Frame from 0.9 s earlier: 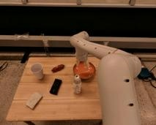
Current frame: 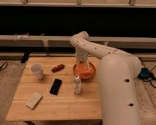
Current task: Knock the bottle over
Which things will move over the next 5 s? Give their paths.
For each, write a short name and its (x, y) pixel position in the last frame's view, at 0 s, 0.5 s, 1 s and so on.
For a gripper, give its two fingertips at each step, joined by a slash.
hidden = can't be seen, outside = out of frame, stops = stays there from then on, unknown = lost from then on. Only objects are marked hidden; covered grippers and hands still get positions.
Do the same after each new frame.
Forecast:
clear plastic bottle with white label: (77, 85) (77, 85) (77, 85) (77, 85) (77, 85) (77, 85) (77, 85) (77, 85) (77, 85) (77, 85) (73, 84)
robot's right gripper: (87, 69)/(76, 66) (87, 69)/(76, 66) (87, 69)/(76, 66) (87, 69)/(76, 66) (88, 69)/(76, 66) (87, 72)/(75, 69) (84, 76)/(71, 74) (81, 79)/(67, 78) (83, 81)/(68, 81) (82, 82)/(67, 81) (75, 81)/(60, 81)

